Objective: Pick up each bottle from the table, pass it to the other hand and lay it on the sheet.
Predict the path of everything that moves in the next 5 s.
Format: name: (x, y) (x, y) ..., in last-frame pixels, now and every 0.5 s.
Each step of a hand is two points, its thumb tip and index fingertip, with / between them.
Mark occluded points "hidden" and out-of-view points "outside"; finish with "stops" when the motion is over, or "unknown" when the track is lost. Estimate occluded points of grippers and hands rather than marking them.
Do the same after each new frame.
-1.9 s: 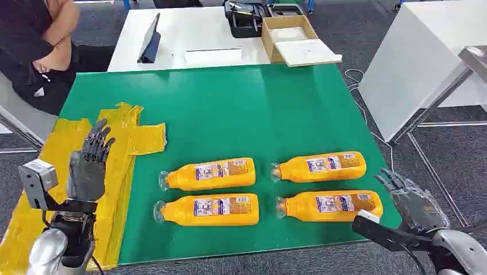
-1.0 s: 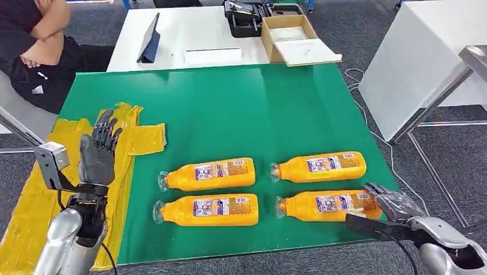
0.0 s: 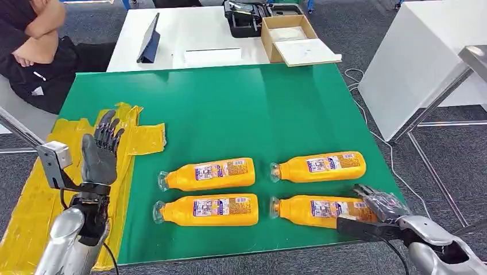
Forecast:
orange juice bottle: (325, 211) (323, 206) (322, 201) (321, 171) (314, 133) (299, 83) (288, 64) (269, 68) (244, 71) (228, 72) (226, 70)
left robot hand: (87, 135)/(113, 111) (88, 136)/(113, 112) (91, 134)/(115, 111) (97, 133)/(117, 110) (124, 131)/(135, 102) (184, 128)/(178, 86) (220, 128)/(208, 78) (241, 123)/(224, 70) (239, 103)/(213, 59) (233, 83)/(198, 52) (242, 77)/(202, 50)
right robot hand: (351, 220)/(353, 188) (341, 216)/(341, 181) (336, 215)/(333, 183) (337, 193)/(334, 159) (327, 163)/(331, 126) (300, 123)/(321, 82) (283, 107)/(310, 67) (270, 110)/(292, 73) (253, 110)/(269, 74) (239, 109)/(254, 73) (233, 107)/(249, 72)

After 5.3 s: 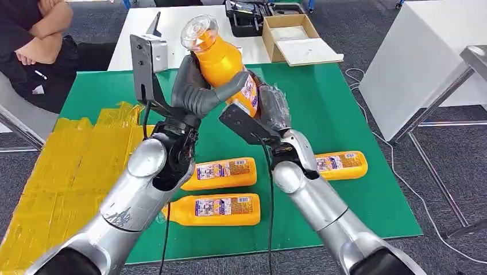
orange juice bottle: (225, 69) (225, 71) (223, 73) (223, 73) (223, 74) (225, 80) (224, 86) (219, 88) (214, 86) (217, 91) (202, 82)
left robot hand: (247, 74)/(205, 49) (249, 75)/(210, 49) (250, 76)/(215, 49) (251, 76)/(216, 49) (251, 78)/(221, 49) (252, 86)/(239, 50) (250, 93)/(240, 62) (244, 95)/(235, 64) (239, 93)/(228, 61) (241, 98)/(229, 66) (221, 81)/(209, 51)
right robot hand: (229, 106)/(247, 71) (227, 106)/(246, 71) (224, 106)/(243, 71) (224, 106)/(243, 71) (225, 108)/(244, 72) (229, 113)/(245, 76) (228, 119)/(244, 81) (222, 122)/(239, 80) (214, 124)/(235, 76) (220, 129)/(240, 81) (239, 138)/(251, 100)

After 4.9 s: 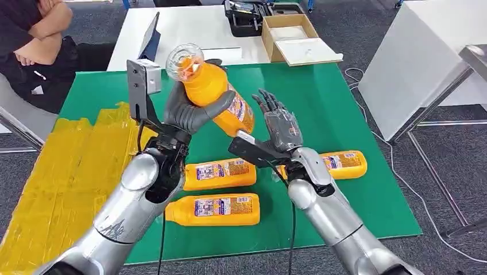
orange juice bottle: (212, 90) (143, 52) (100, 53) (81, 78) (91, 102) (111, 128) (122, 148) (128, 155) stops
left robot hand: (233, 93)/(221, 62) (159, 42)/(140, 20) (117, 50)/(105, 27) (103, 94)/(108, 61) (111, 123)/(122, 91) (128, 144)/(136, 115) (138, 160)/(146, 133) (144, 164)/(150, 137) (124, 130)/(126, 101) (98, 85)/(95, 57) (78, 50)/(70, 21)
right robot hand: (238, 133)/(253, 95) (245, 157)/(252, 114) (280, 162)/(286, 116) (329, 155)/(338, 109) (345, 154)/(352, 106) (341, 160)/(349, 114) (332, 164)/(340, 122) (325, 164)/(335, 126) (336, 159)/(347, 124) (351, 153)/(362, 120) (362, 151)/(371, 119)

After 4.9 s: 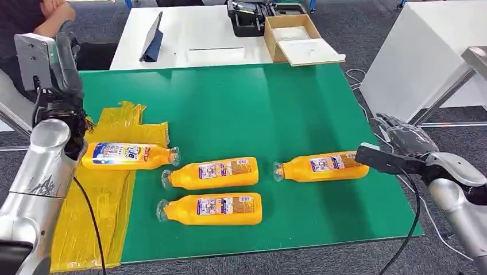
orange juice bottle: (130, 157) (130, 157) (130, 157) (127, 155) (106, 137) (94, 86) (116, 45) (127, 48) stops
orange juice bottle: (320, 167) (320, 167) (320, 167) (320, 171) (323, 177) (328, 177) (330, 175) (330, 175) (289, 113) (275, 85) (274, 84)
orange juice bottle: (209, 174) (209, 174) (209, 174) (209, 174) (209, 174) (209, 174) (209, 174) (209, 174) (186, 177) (177, 178) (177, 178)
left robot hand: (78, 50)/(70, 22) (79, 48)/(71, 18) (80, 45)/(72, 13) (81, 44)/(73, 11) (81, 45)/(71, 13) (82, 46)/(72, 15) (82, 47)/(74, 15) (82, 47)/(74, 15) (114, 50)/(108, 22) (137, 62)/(119, 25) (143, 73)/(111, 26)
right robot hand: (363, 148)/(374, 117) (359, 161)/(359, 127) (354, 173)/(343, 137) (349, 187)/(330, 151) (347, 197)/(326, 161) (352, 195)/(333, 162) (353, 192)/(339, 162) (353, 192)/(339, 162) (301, 146)/(309, 109) (280, 127)/(300, 86) (279, 129)/(300, 87)
human hand on the left: (48, 2)/(43, 10) (65, 32)/(67, 42) (82, 62)/(90, 74) (101, 102)/(105, 115) (104, 123)/(98, 138) (100, 88)/(102, 101) (113, 57)/(121, 66) (103, 46)/(107, 55) outside outside outside

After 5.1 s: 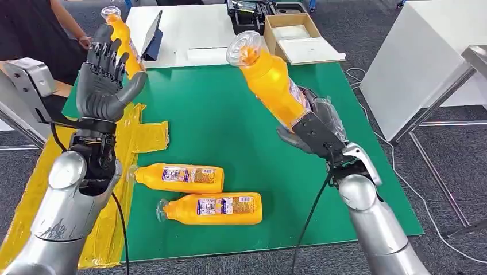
orange juice bottle: (272, 84) (281, 75) (293, 61) (291, 57) (262, 48) (216, 38) (197, 35) (195, 36) (195, 38) (199, 41) (198, 41)
left robot hand: (143, 74)/(109, 26) (162, 82)/(138, 36) (222, 100)/(208, 53) (228, 96)/(210, 46) (234, 80)/(211, 36) (240, 56)/(212, 26) (240, 46)/(213, 22) (236, 45)/(213, 22) (234, 46)/(214, 23) (236, 49)/(221, 29) (233, 47)/(218, 24)
right robot hand: (278, 130)/(300, 87) (282, 119)/(307, 77) (288, 106)/(320, 65) (286, 104)/(318, 64) (264, 96)/(291, 56) (230, 84)/(250, 43) (215, 79)/(232, 38) (212, 80)/(232, 40) (209, 81)/(231, 41) (209, 84)/(230, 37) (206, 89)/(230, 38)

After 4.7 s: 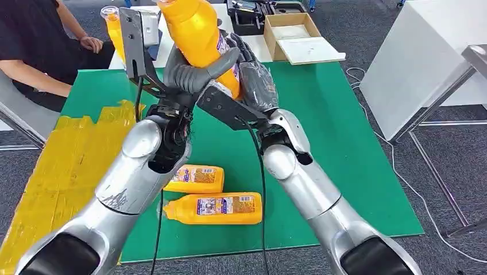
orange juice bottle: (201, 42) (196, 41) (159, 30) (119, 21) (114, 53) (115, 86) (115, 116) (116, 147) (123, 146) (122, 151) (123, 151)
left robot hand: (237, 51)/(224, 32) (231, 44)/(215, 18) (181, 14)/(159, 3) (143, 8)/(112, 0) (118, 64)/(119, 30) (116, 101)/(125, 64) (118, 129)/(126, 96) (120, 157)/(128, 128) (123, 156)/(129, 130) (129, 148)/(125, 122) (64, 68)/(59, 45)
right robot hand: (208, 85)/(229, 36) (204, 91)/(230, 39) (220, 117)/(226, 74) (252, 126)/(257, 82) (295, 113)/(307, 68) (304, 114)/(315, 68) (305, 119)/(312, 74) (306, 125)/(310, 79) (300, 127)/(304, 81) (293, 127)/(296, 83) (272, 144)/(278, 99)
human hand on the left: outside outside outside outside outside outside outside outside (77, 74)/(79, 83) (82, 78)/(90, 89) (103, 134)/(96, 145)

